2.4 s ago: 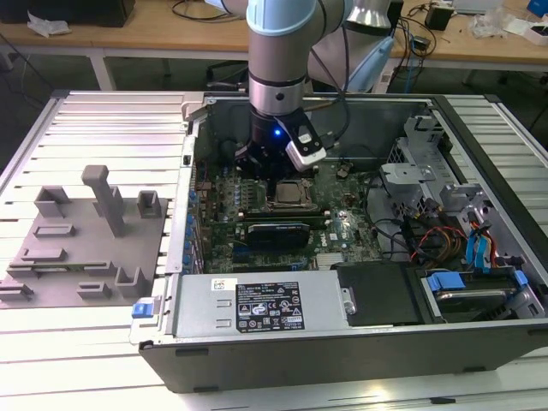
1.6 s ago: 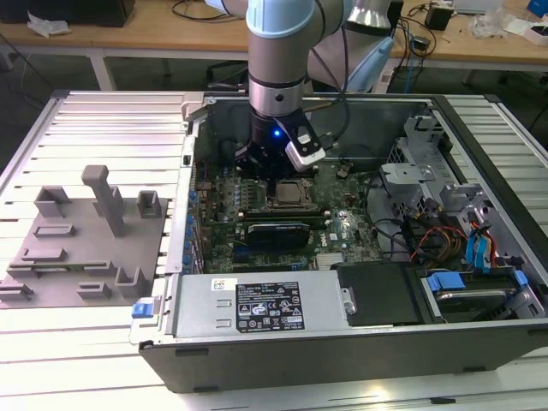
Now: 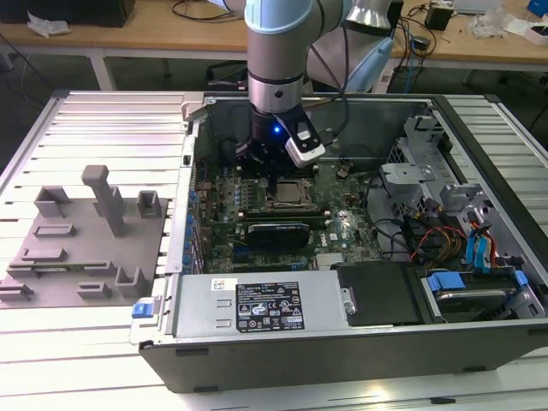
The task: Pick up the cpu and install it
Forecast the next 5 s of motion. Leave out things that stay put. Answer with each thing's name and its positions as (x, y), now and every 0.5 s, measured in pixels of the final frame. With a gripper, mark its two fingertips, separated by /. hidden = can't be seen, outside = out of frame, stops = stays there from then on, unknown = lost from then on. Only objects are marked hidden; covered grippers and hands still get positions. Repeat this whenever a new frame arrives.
gripper: (272, 191)/(272, 191) (271, 192)/(271, 192) (271, 192)/(270, 192) (271, 192)/(270, 192) (269, 192)/(269, 192) (269, 191)/(269, 191) (270, 187)/(269, 187) (271, 185)/(271, 185) (280, 186)/(280, 186) (290, 187)/(289, 187) (292, 185)/(292, 185)

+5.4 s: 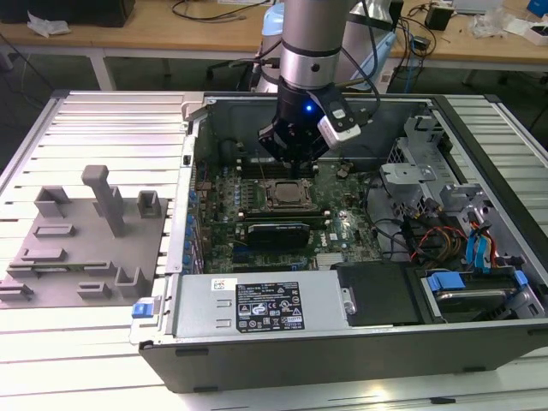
gripper: (293, 178)/(293, 178) (293, 178)/(293, 178) (293, 178)/(293, 178) (293, 178)/(293, 178) (293, 177)/(293, 177) (293, 175)/(293, 175) (293, 174)/(293, 174) (288, 173)/(288, 173) (279, 172)/(279, 172) (268, 170)/(268, 170) (252, 168)/(251, 168)

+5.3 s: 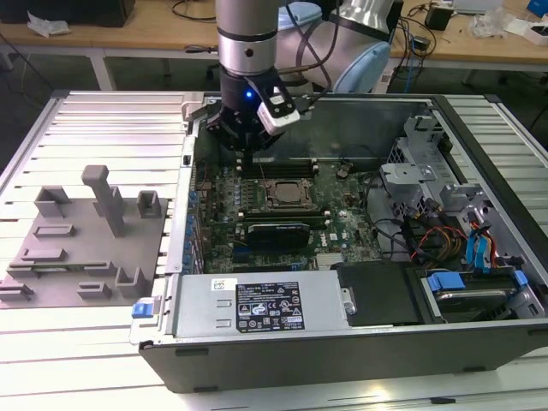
gripper: (248, 167)/(248, 167) (249, 162)/(248, 162) (249, 161)/(249, 161) (255, 162)/(254, 162) (261, 165)/(261, 165) (266, 167)/(266, 167) (266, 168)/(266, 168) (264, 171)/(263, 171) (262, 170)/(262, 170) (262, 167)/(261, 167) (261, 165)/(261, 165)

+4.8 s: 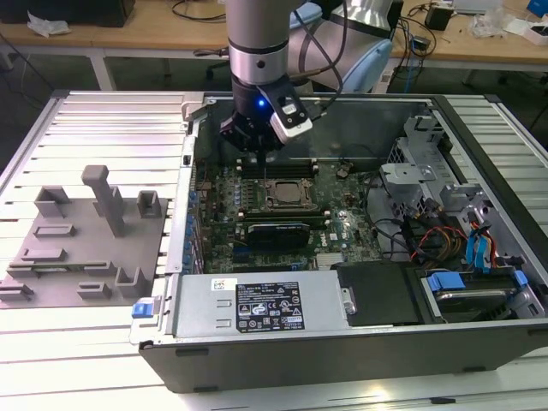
thin metal CPU socket lever: (265, 165) (265, 165) (265, 165) (271, 167) (278, 169) (280, 170) stops
gripper: (261, 166)/(261, 166) (260, 165)/(260, 165) (260, 164)/(260, 164) (262, 162)/(262, 162) (272, 164)/(272, 164) (273, 164)/(272, 164) (273, 167)/(273, 167) (276, 170)/(276, 170) (280, 170)/(279, 170) (285, 171)/(285, 171) (287, 169)/(286, 169)

